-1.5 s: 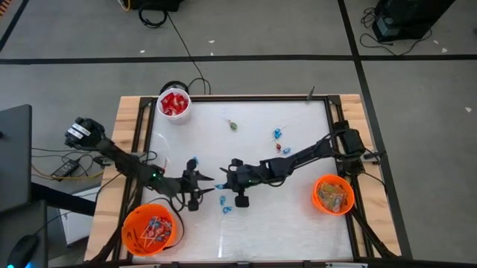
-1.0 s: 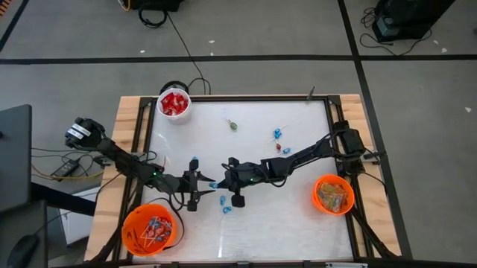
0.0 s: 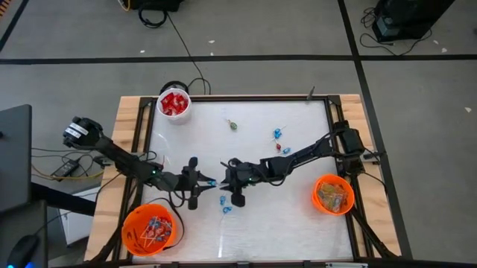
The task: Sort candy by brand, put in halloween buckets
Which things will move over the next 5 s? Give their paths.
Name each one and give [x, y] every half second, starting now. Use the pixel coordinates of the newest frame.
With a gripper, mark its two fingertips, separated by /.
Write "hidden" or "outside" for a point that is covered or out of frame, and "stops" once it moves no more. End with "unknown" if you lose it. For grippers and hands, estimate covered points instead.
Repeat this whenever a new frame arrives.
blue lollipop: [212, 183] hidden hidden hidden hidden hidden hidden [159, 232] stops
blue lollipop: hidden hidden [195, 161] [195, 161] [194, 160] hidden hidden [192, 183] [192, 186] hidden hidden
robot's left gripper: [216, 181]/[216, 186] [195, 186]/[195, 190] [166, 212]/[165, 217] [146, 237]/[145, 241] [149, 231]/[149, 237] [153, 222]/[153, 231] [163, 193]/[165, 202] [177, 179]/[181, 194] [191, 178]/[194, 191] [195, 183]/[196, 191] [195, 185]/[196, 190]
robot's right gripper: [220, 188]/[220, 184] [218, 178]/[221, 170] [210, 179]/[212, 172] [199, 169]/[202, 162] [196, 168]/[199, 161] [203, 161]/[203, 160] [206, 170]/[206, 169] [202, 183]/[202, 183] [199, 185]/[199, 185] [199, 187]/[199, 187] [200, 184]/[200, 180]

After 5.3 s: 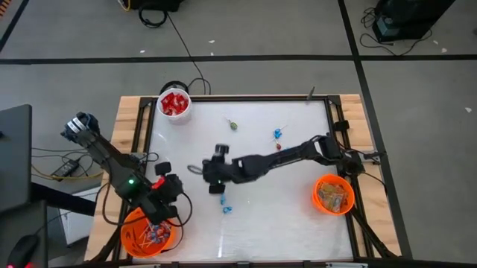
robot's left gripper: [183, 185]/[184, 190] [170, 210]/[169, 216] [149, 235]/[148, 241] [153, 228]/[153, 236] [153, 217]/[153, 228] [172, 179]/[176, 188] [207, 158]/[211, 166] [224, 118]/[229, 124] [233, 116]/[237, 121] [233, 121]/[236, 126] [229, 128]/[232, 132]
robot's right gripper: [205, 171]/[206, 163] [223, 130]/[226, 123] [233, 129]/[239, 120] [236, 125]/[239, 119] [246, 131]/[246, 131] [249, 143]/[249, 143] [259, 144]/[259, 144] [265, 139]/[265, 138] [268, 138]/[269, 135] stops

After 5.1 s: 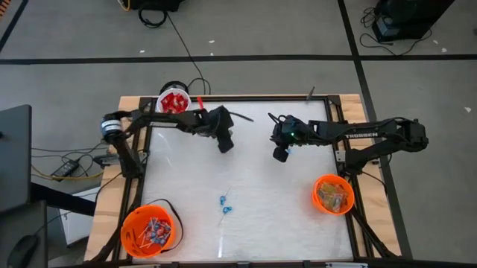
green lollipop: hidden [219, 159] [204, 176] [188, 194] [176, 208] hidden hidden hidden hidden [162, 231] [162, 231]
robot's left gripper: [228, 132]/[230, 136] [220, 157]/[221, 163] [202, 182]/[203, 188] [191, 193]/[192, 199] [173, 207]/[174, 214] [157, 218]/[158, 224] [151, 226]/[153, 232] [159, 227]/[162, 235] [171, 204]/[174, 213] [184, 180]/[187, 190] [194, 178]/[198, 187]
robot's right gripper: [270, 140]/[271, 137] [276, 138]/[279, 132] [269, 144]/[272, 137] [267, 138]/[270, 132] [264, 144]/[267, 137] [263, 153]/[266, 146] [270, 147]/[275, 142] [276, 145]/[281, 140] [275, 133]/[279, 127] [283, 131]/[285, 125] [280, 135]/[280, 129]

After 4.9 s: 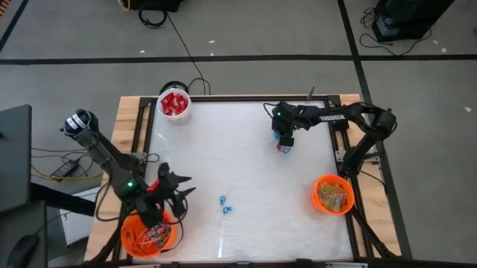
blue lollipop: [277, 132] [274, 134] [250, 145] [239, 163] [238, 169] [238, 170] [225, 172] [196, 190] hidden hidden hidden
blue lollipop: [277, 136] [277, 136] hidden hidden hidden hidden hidden hidden [264, 162] [264, 161] [258, 160]
robot's left gripper: [192, 178]/[196, 188] [203, 169]/[208, 178] [211, 159]/[216, 166] [231, 165]/[236, 174] [238, 164]/[244, 173] [239, 164]/[243, 172] [232, 166]/[234, 170] [199, 192]/[199, 198] [176, 214]/[175, 219] [162, 223]/[163, 228] [151, 204]/[156, 210]
robot's right gripper: [281, 134]/[282, 128] [278, 137]/[278, 137] [254, 144]/[254, 144] [240, 166]/[239, 166] [240, 170]/[240, 170] [240, 171]/[240, 171] [244, 164]/[244, 159] [260, 167]/[262, 158] [263, 164]/[265, 156] [265, 164]/[267, 158] [263, 161]/[263, 160]

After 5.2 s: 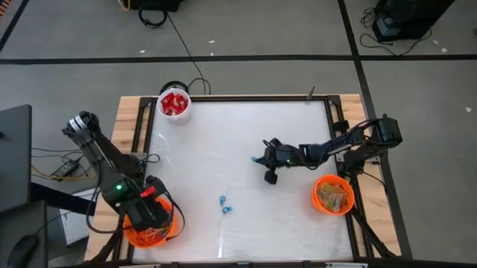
blue lollipop: [254, 159] [250, 163] [247, 166] [243, 170] [244, 172] [244, 175] [238, 172] [230, 168] [224, 169] hidden hidden
robot's left gripper: [155, 201]/[160, 208] [166, 204]/[170, 212] [191, 178]/[195, 188] [215, 165]/[218, 177] [234, 163]/[238, 175] [244, 170]/[246, 176] [241, 170]/[241, 170] [231, 167]/[231, 167] [221, 172]/[221, 172] [193, 191]/[193, 191] [164, 208]/[164, 208]
robot's right gripper: [257, 161]/[257, 161] [250, 168]/[250, 168] [246, 166]/[246, 166] [243, 171]/[243, 170] [244, 177]/[244, 176] [244, 177]/[244, 177] [244, 176]/[244, 175] [261, 155]/[264, 148] [274, 152]/[275, 146] [276, 151]/[276, 145] [271, 154]/[271, 154]

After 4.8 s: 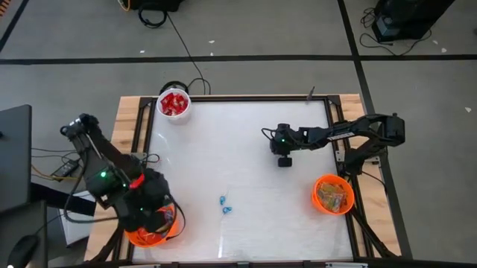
robot's left gripper: [173, 200]/[173, 201] [163, 213]/[164, 217] [180, 187]/[185, 199] [205, 185]/[209, 197] [221, 180]/[225, 192] [233, 182]/[237, 193] [230, 181]/[234, 191] [224, 193]/[229, 201] [223, 194]/[224, 196] [217, 189]/[217, 189] [178, 203]/[178, 203]
robot's right gripper: [274, 150]/[274, 147] [264, 161]/[264, 161] [249, 175]/[249, 175] [256, 177]/[255, 169] [254, 178]/[252, 171] [253, 178]/[252, 171] [251, 181]/[251, 174] stops

